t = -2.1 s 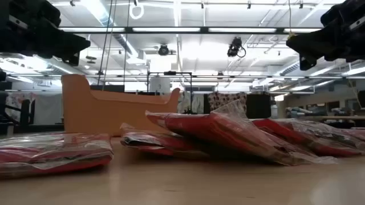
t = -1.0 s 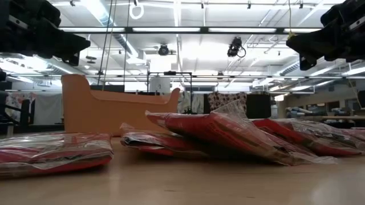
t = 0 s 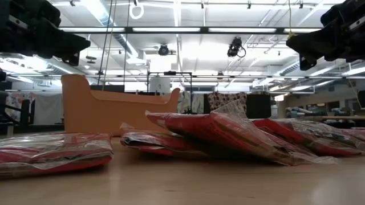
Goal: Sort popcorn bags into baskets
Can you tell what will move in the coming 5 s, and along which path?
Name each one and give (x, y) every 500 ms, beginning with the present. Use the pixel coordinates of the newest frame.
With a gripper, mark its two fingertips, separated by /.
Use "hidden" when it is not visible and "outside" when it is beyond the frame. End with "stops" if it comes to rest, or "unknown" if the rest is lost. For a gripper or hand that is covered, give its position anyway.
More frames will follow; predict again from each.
red wrapped popcorn bag: (234, 138) (234, 138) (234, 138) (234, 138) (234, 138) (234, 138) (234, 138) (234, 138) (230, 134) (203, 106) (164, 43)
red wrapped popcorn bag: (259, 140) (259, 140) (259, 140) (259, 140) (259, 140) (259, 140) (259, 140) (259, 140) (259, 140) (253, 140) (239, 142)
red wrapped popcorn bag: (178, 144) (178, 144) (178, 144) (178, 144) (178, 144) (178, 144) (178, 144) (178, 144) (172, 146) (168, 144) (168, 144)
red wrapped popcorn bag: (299, 134) (299, 134) (299, 134) (299, 134) (299, 134) (299, 134) (299, 134) (299, 134) (299, 134) (297, 134) (286, 133)
robot's left gripper: (90, 44)/(87, 42) (90, 44)/(87, 42) (92, 44)/(90, 40) (104, 29)/(102, 24) (125, 24)/(122, 19) (154, 68)/(147, 65) (170, 88)/(157, 97) (176, 102)/(158, 122) (175, 124)/(163, 137) (151, 91)/(148, 93) (127, 39)/(127, 39)

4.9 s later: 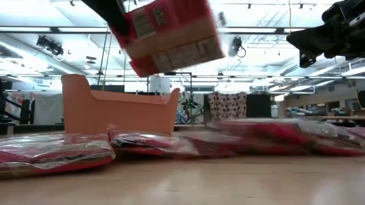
red wrapped popcorn bag: (168, 35) (145, 75) (123, 79) (119, 81) (122, 93) hidden hidden hidden hidden hidden hidden
red wrapped popcorn bag: (240, 142) (237, 141) (237, 141) (237, 141) (237, 141) (237, 141) (237, 141) (237, 141) (242, 139) (247, 137) (218, 75)
robot's left gripper: (129, 36)/(128, 36) (121, 65)/(122, 66) (94, 65)/(94, 65) (96, 68)/(98, 68) (100, 85)/(103, 87) (127, 73)/(134, 76) (151, 55)/(148, 51) (184, 104)/(180, 112) (194, 123)/(180, 138) (198, 139)/(193, 145) (181, 71)/(181, 71)

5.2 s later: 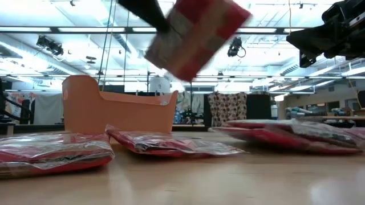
red wrapped popcorn bag: (197, 34) (106, 68) (117, 90) (127, 108) hidden hidden hidden hidden hidden hidden hidden
red wrapped popcorn bag: (50, 154) (50, 154) (50, 154) (50, 154) (50, 154) (50, 154) (51, 154) (53, 154) (63, 143) (109, 82) (146, 60)
red wrapped popcorn bag: (174, 143) (174, 143) (174, 143) (174, 143) (174, 143) (174, 143) (174, 143) (174, 143) (182, 145) stops
robot's left gripper: (167, 31)/(167, 31) (96, 59)/(97, 59) (105, 80)/(106, 80) (111, 95)/(113, 97) (159, 66)/(162, 67) (131, 67)/(117, 66) outside (26, 140)/outside (16, 156)/(13, 157) (61, 45)/(61, 45) (135, 54)/(135, 54)

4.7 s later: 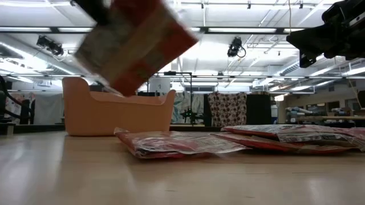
red wrapped popcorn bag: (137, 44) (153, 71) (147, 50) (121, 79) (105, 97) hidden hidden hidden hidden hidden hidden
red wrapped popcorn bag: (181, 144) (181, 144) (181, 144) (181, 144) (181, 144) (181, 144) (181, 144) (181, 144) (181, 144) (192, 141) (186, 95)
robot's left gripper: (109, 29)/(109, 29) (140, 59)/(140, 60) (137, 39)/(137, 39) (102, 77)/(102, 77) (101, 84)/(103, 87) (158, 78)/(157, 78) (155, 105)/(139, 115) (150, 112)/(122, 129) (147, 131)/(120, 149) (145, 136)/(137, 142) (149, 105)/(148, 105)

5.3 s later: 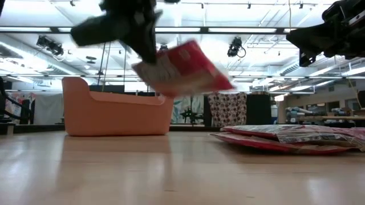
red wrapped popcorn bag: (182, 70) (165, 60) (115, 78) (109, 99) hidden hidden hidden hidden hidden hidden hidden
red wrapped popcorn bag: (293, 134) (293, 134) (293, 134) (293, 134) (293, 134) (293, 134) (293, 134) (293, 134) (295, 134) (300, 134) (315, 130)
red wrapped popcorn bag: (283, 143) (283, 143) (283, 143) (283, 143) (283, 143) (283, 143) (283, 143) (283, 143) (283, 144) (285, 145) (290, 144)
robot's left gripper: (153, 63)/(152, 64) (145, 53)/(145, 54) (93, 69)/(93, 70) (92, 85)/(93, 86) (125, 94)/(127, 97) (181, 61)/(183, 59) (187, 80)/(190, 77) (231, 97)/(232, 101) (243, 108)/(236, 119) (249, 131)/(239, 143) (265, 120)/(261, 129)
robot's right gripper: (290, 33)/(287, 36) (290, 31)/(287, 34) (291, 28)/(287, 31) (291, 28)/(287, 31) (291, 28)/(287, 31) (291, 28)/(287, 31) (291, 28)/(287, 31) (291, 28)/(287, 31) stops

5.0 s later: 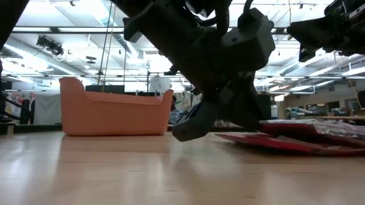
red wrapped popcorn bag: (316, 130) (282, 87) (220, 64) (142, 75) (111, 90) (120, 98) hidden hidden hidden hidden hidden
robot's left gripper: (265, 120)/(261, 129) (266, 93)/(266, 94) (193, 51)/(193, 51) (131, 52)/(131, 53) (107, 72)/(107, 72) (119, 82)/(119, 82) (119, 79)/(122, 82) (190, 50)/(194, 48) (208, 43)/(212, 39) (216, 84)/(219, 81) (244, 76)/(249, 72)

